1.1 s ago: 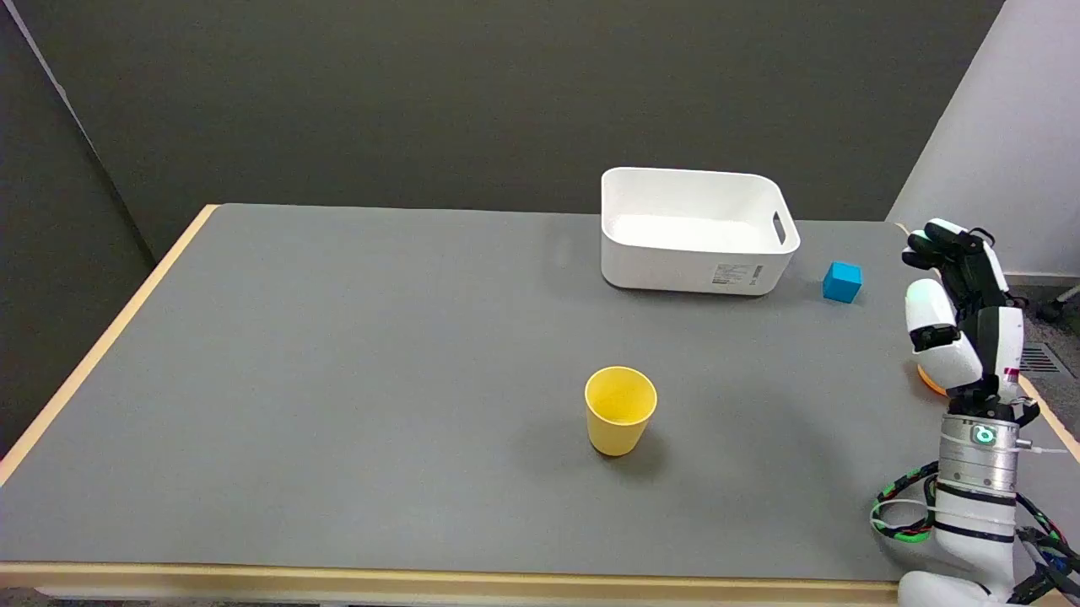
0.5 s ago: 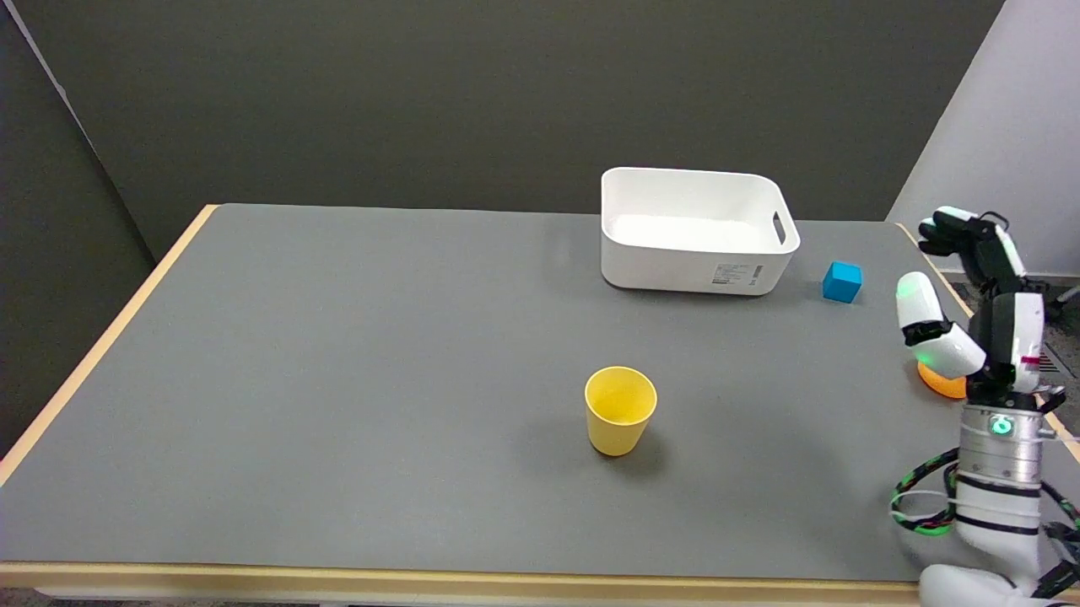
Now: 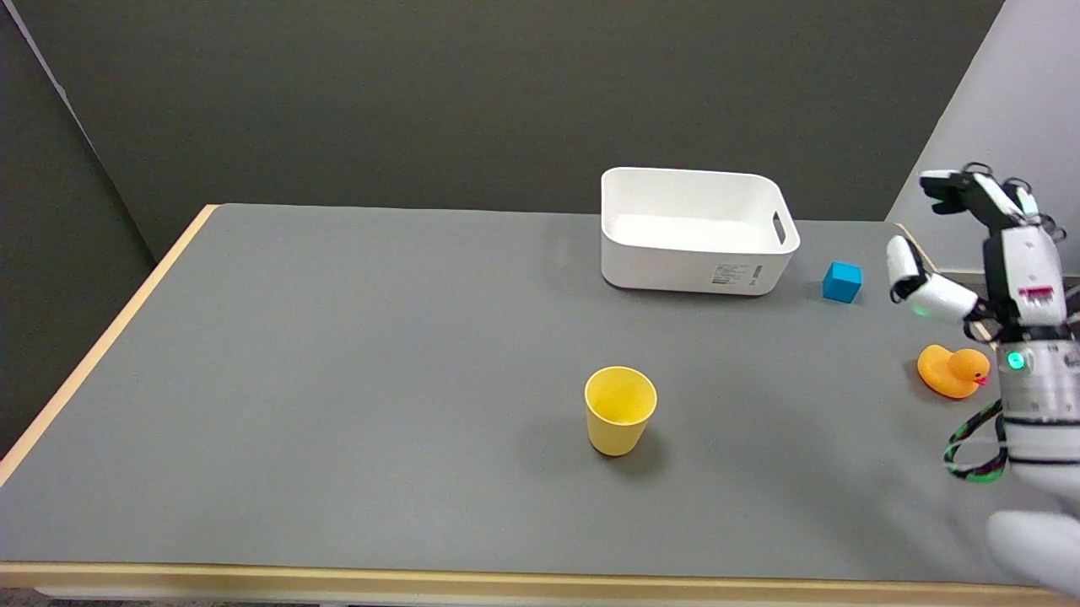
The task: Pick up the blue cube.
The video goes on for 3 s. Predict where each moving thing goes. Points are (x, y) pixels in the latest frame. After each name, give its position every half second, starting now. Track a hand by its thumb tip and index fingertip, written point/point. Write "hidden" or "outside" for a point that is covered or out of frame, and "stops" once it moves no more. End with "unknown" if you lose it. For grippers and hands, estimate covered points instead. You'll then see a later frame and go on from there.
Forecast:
five-fingered robot hand: (898, 241)/(925, 179) (873, 241)/(886, 185) (865, 268)/(871, 219) (841, 285)/(844, 240) (827, 290)/(828, 246) (825, 294)/(824, 251) (822, 299)/(819, 257)

